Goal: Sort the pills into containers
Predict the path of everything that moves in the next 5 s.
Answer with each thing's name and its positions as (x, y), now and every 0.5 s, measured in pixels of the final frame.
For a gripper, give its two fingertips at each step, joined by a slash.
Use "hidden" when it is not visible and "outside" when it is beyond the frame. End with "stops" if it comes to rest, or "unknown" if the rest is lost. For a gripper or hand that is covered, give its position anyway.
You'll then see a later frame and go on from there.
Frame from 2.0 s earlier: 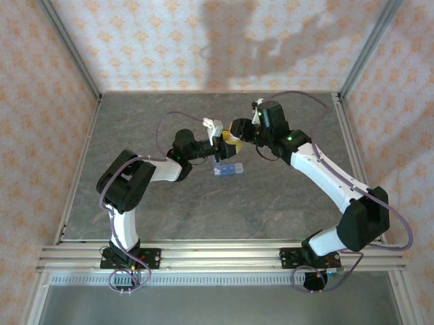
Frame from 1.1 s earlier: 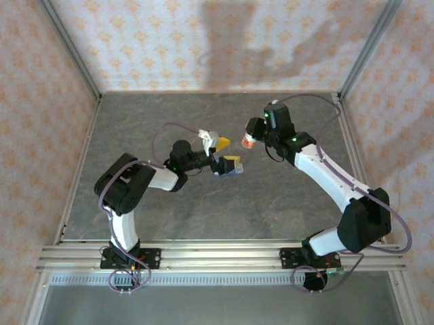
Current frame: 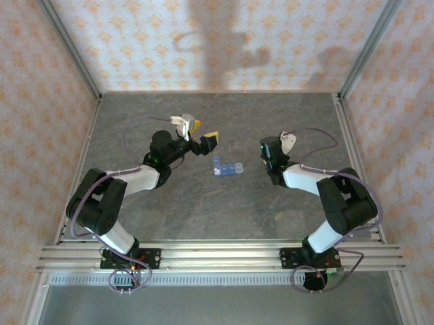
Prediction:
robot's left gripper: (201, 123)/(217, 133) (202, 123)/(218, 133) (207, 122)/(215, 128) (213, 122)/(213, 122) (211, 145)/(212, 145) (212, 150)/(212, 150) (213, 151)/(213, 151) (215, 152)/(215, 152) (216, 158)/(216, 158) (216, 168)/(216, 168) (217, 171)/(217, 171)
robot's right gripper: (272, 146)/(279, 149) (265, 137)/(282, 145) (237, 131)/(254, 133) (233, 158)/(250, 159) (234, 166)/(251, 166) stops

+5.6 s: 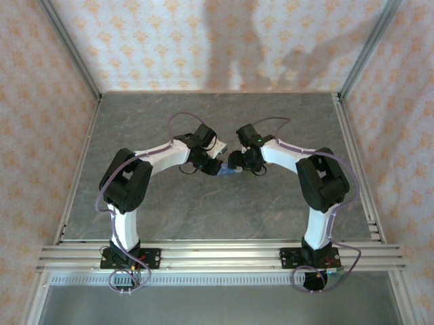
robot's left gripper: (218, 171)/(218, 171) (218, 172)/(218, 172) (218, 172)/(218, 172) (218, 170)/(218, 170) (217, 163)/(217, 163) (211, 161)/(211, 161) (178, 123)/(195, 127) (142, 127)/(168, 129) (122, 142)/(147, 139) (126, 151)/(150, 148) (133, 149)/(156, 148)
robot's right gripper: (233, 166)/(248, 168) (232, 166)/(248, 168) (232, 165)/(247, 167) (231, 163)/(246, 165) (230, 161)/(245, 163) (230, 158)/(245, 160) (246, 116)/(267, 122) (302, 119)/(325, 132) (313, 145)/(335, 157) (304, 149)/(326, 159) (300, 149)/(322, 157)

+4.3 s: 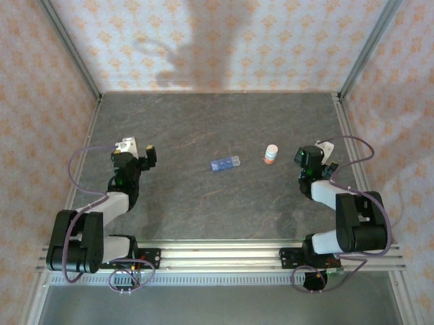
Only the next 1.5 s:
robot's left gripper: (124, 150)/(148, 147) (130, 159)/(154, 157) (133, 148)/(156, 147) (133, 149)/(156, 148)
robot's right gripper: (307, 152)/(330, 162) (300, 150)/(322, 158) stops

